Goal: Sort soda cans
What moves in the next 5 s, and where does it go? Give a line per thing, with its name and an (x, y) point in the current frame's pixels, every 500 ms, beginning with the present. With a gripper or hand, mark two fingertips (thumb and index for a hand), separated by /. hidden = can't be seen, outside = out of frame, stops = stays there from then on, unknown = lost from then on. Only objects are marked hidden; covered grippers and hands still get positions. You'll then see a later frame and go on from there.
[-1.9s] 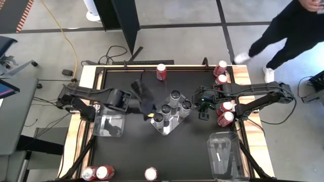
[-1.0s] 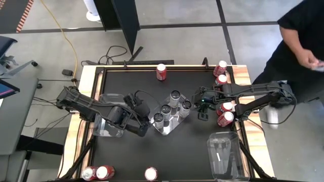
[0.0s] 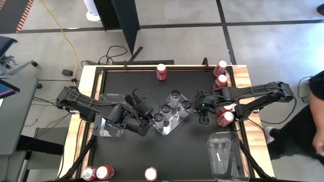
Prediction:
left gripper: (152, 120)/(154, 115) (152, 120)/(153, 116) (152, 120)/(153, 117) (151, 120)/(153, 116) (149, 122)/(152, 115) (149, 123)/(151, 113) (147, 119)/(152, 110) (146, 109)/(152, 103) (141, 109)/(149, 104) (143, 92)/(150, 86) (145, 75)/(151, 69)
right gripper: (188, 106)/(189, 112) (190, 107)/(191, 113) (193, 107)/(194, 114) (195, 108)/(196, 115) (196, 108)/(196, 115) (202, 107)/(202, 113) stops
passer-by's hand: (320, 150)/(322, 154) (313, 163)/(317, 169) outside outside outside (285, 125)/(282, 129) (276, 101)/(273, 103) (275, 70)/(271, 69) (282, 49)/(278, 49) outside outside

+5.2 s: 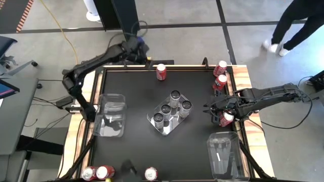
left gripper: (146, 68)/(152, 62) (154, 71)/(161, 65) (156, 74)/(165, 66) (155, 75)/(166, 67) (156, 75)/(166, 67) (157, 75)/(166, 68) (159, 76)/(166, 69) stops
third gripper: (124, 164)/(131, 162) (138, 161)/(147, 158) (146, 158)/(157, 156) (147, 156)/(158, 154) (145, 155)/(156, 152) (147, 154)/(157, 151) (149, 153)/(157, 151) stops

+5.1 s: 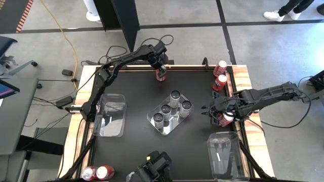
red soda can: (160, 73) (159, 72) (156, 72) (150, 74) (141, 82) (129, 93) (114, 102) (110, 103) stops
left gripper: (160, 77)/(164, 70) (158, 77)/(162, 69) (155, 77)/(160, 69) (150, 80)/(154, 72) (142, 88)/(145, 79) (132, 100)/(134, 91) (118, 109)/(120, 99) (114, 109)/(115, 100) stops
third gripper: (150, 155)/(157, 152) (147, 159)/(156, 156) (143, 165)/(152, 163) (140, 171)/(147, 169) outside outside outside outside outside outside outside

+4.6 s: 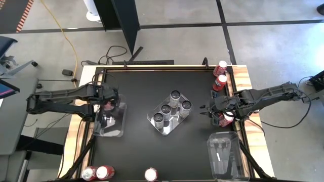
left gripper: (113, 109)/(113, 100) (113, 110)/(114, 101) (114, 110)/(114, 100) (114, 111)/(114, 100) (114, 107)/(114, 97) (115, 105)/(116, 95) (120, 108)/(121, 98) (124, 112)/(125, 104) stops

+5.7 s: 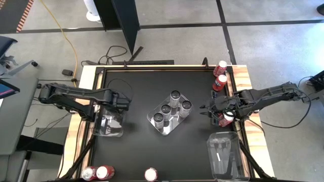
left gripper: (122, 114)/(124, 107) (126, 114)/(129, 108) (131, 111)/(136, 103) (136, 107)/(142, 98) (140, 102)/(144, 93) (139, 95)/(138, 88) (133, 90)/(132, 84) stops
right gripper: (199, 107)/(200, 113) (197, 107)/(197, 113) (201, 96)/(204, 101) (207, 82)/(212, 86) (211, 73)/(219, 77) (213, 73)/(224, 76) (213, 77)/(225, 80) (214, 78)/(226, 81) stops

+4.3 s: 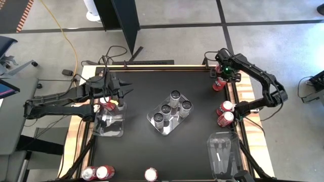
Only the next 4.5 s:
red soda can: (220, 83) (220, 83) (220, 83) (220, 83) (220, 83) (220, 83) (220, 83) (220, 83) (217, 82) (211, 80)
right gripper: (214, 79)/(226, 82) (214, 80)/(225, 83) (214, 81)/(225, 84) (214, 81)/(225, 84) (214, 81)/(224, 84) (215, 81)/(224, 84) (215, 81)/(224, 84) (215, 81)/(224, 84) (212, 81)/(222, 84) (206, 78)/(216, 82)

